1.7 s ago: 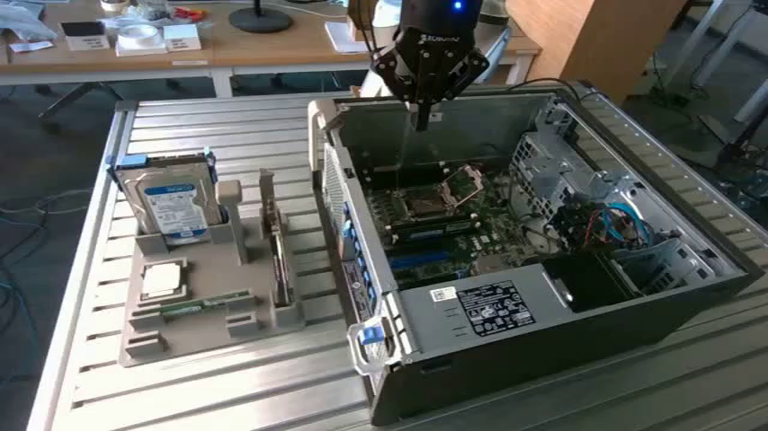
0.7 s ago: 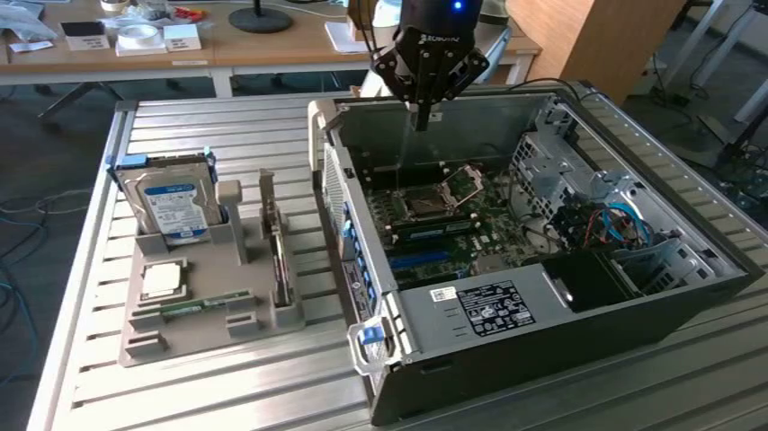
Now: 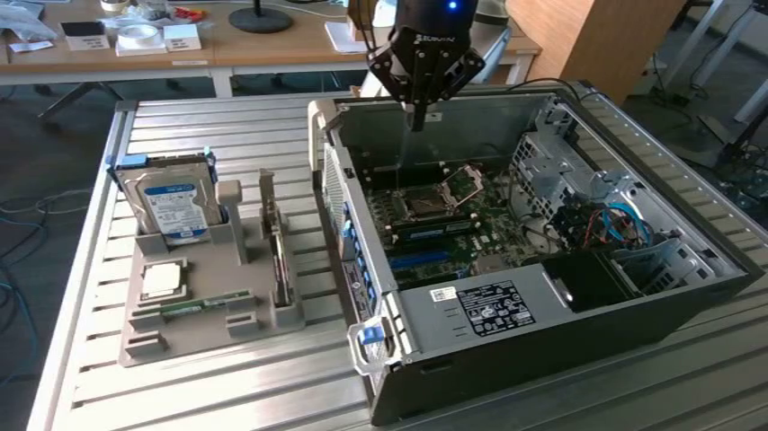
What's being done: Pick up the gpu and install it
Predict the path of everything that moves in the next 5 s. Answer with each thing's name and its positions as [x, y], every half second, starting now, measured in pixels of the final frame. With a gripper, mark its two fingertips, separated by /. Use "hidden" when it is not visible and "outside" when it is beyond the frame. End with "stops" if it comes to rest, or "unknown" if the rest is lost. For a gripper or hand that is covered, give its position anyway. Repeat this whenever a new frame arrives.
gripper: [415, 127]/[414, 127] [407, 128]/[407, 128] [399, 129]/[398, 129] [388, 130]/[388, 130] [379, 131]/[378, 131] [370, 132]/[369, 132] [361, 133]/[360, 133] [354, 134]/[354, 134] stops

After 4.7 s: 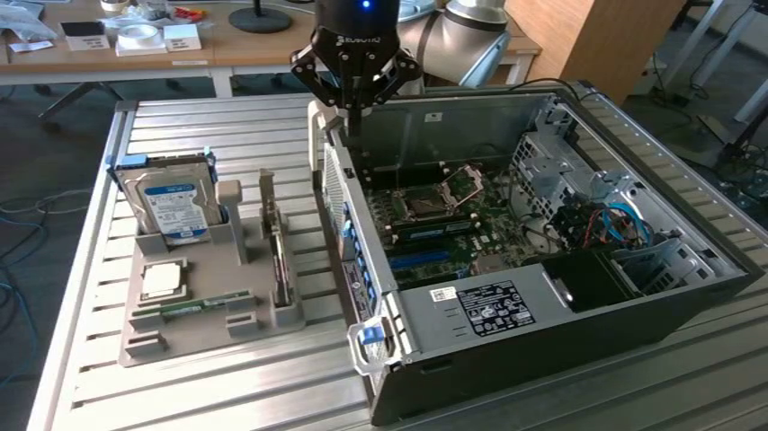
gripper: [353, 134]/[352, 134] [351, 134]/[350, 134] [338, 135]/[337, 135] [324, 137]/[324, 137] [314, 138]/[314, 138] [306, 139]/[306, 139] [300, 139]/[300, 139] [295, 140]/[294, 140] [292, 140]/[291, 140] stops

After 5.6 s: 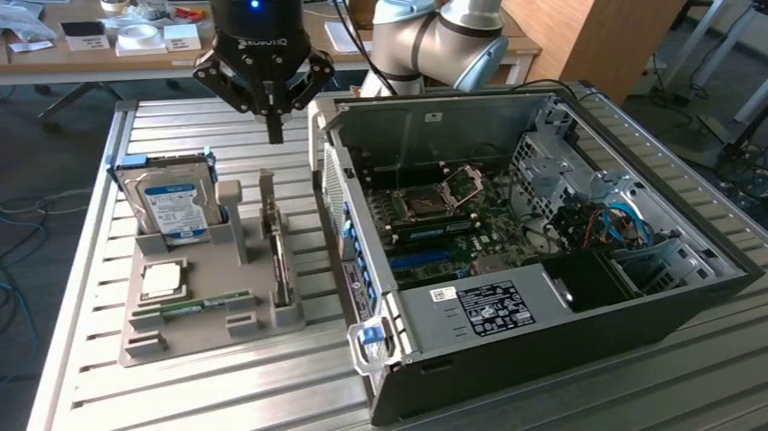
gripper: [277, 142]/[277, 142] [270, 143]/[270, 143] [270, 143]/[269, 143] [269, 143]/[269, 143] [270, 145]/[269, 145] [271, 150]/[270, 150] [271, 155]/[271, 155] stops

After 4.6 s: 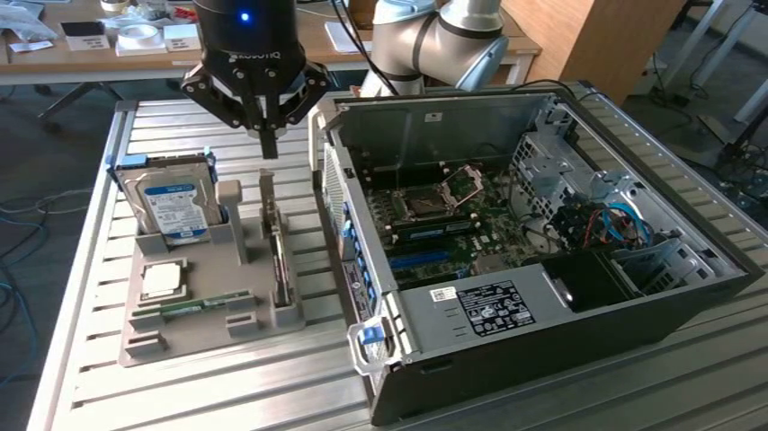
gripper: [272, 157]/[271, 157] [272, 160]/[272, 160] [267, 162]/[266, 162] [259, 163]/[258, 163] [256, 164]/[255, 164] stops

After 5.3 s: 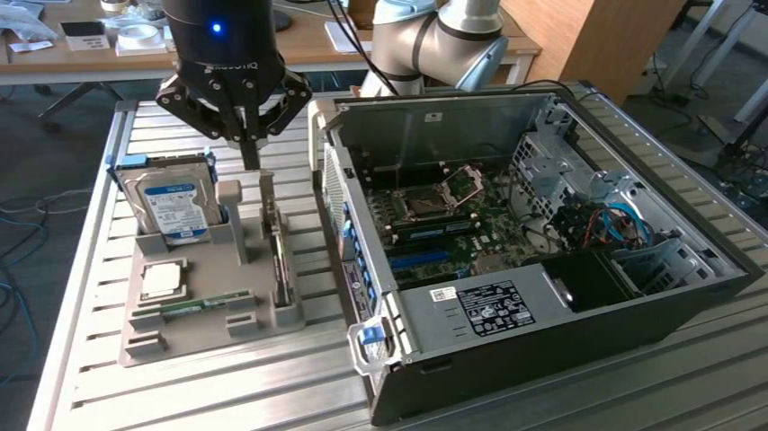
gripper: [254, 168]/[254, 168] [254, 168]/[254, 168] [262, 167]/[246, 169] [267, 167]/[241, 169] [267, 167]/[241, 169] [268, 172]/[242, 174] [268, 173]/[242, 175] [269, 176]/[243, 178] stops

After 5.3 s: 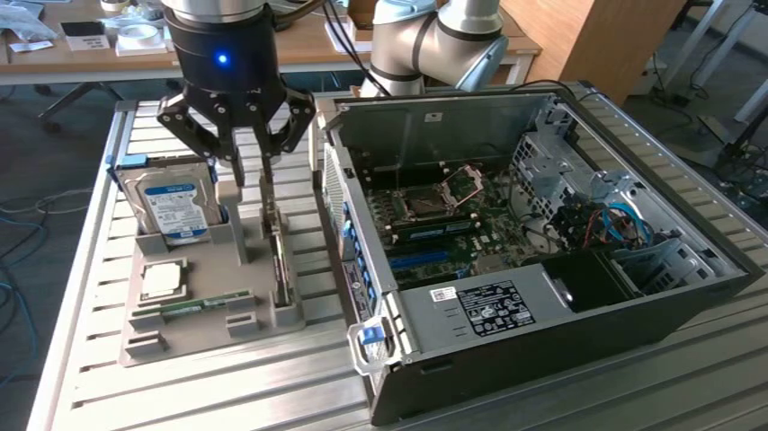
gripper: [270, 182]/[244, 185] [270, 184]/[245, 186] [270, 185]/[245, 187] [270, 186]/[245, 188] [270, 186]/[245, 188] [270, 188]/[245, 191] [271, 191]/[246, 193] [271, 194]/[247, 197] [271, 195]/[247, 197] [272, 197]/[248, 200] [274, 200]/[250, 203]

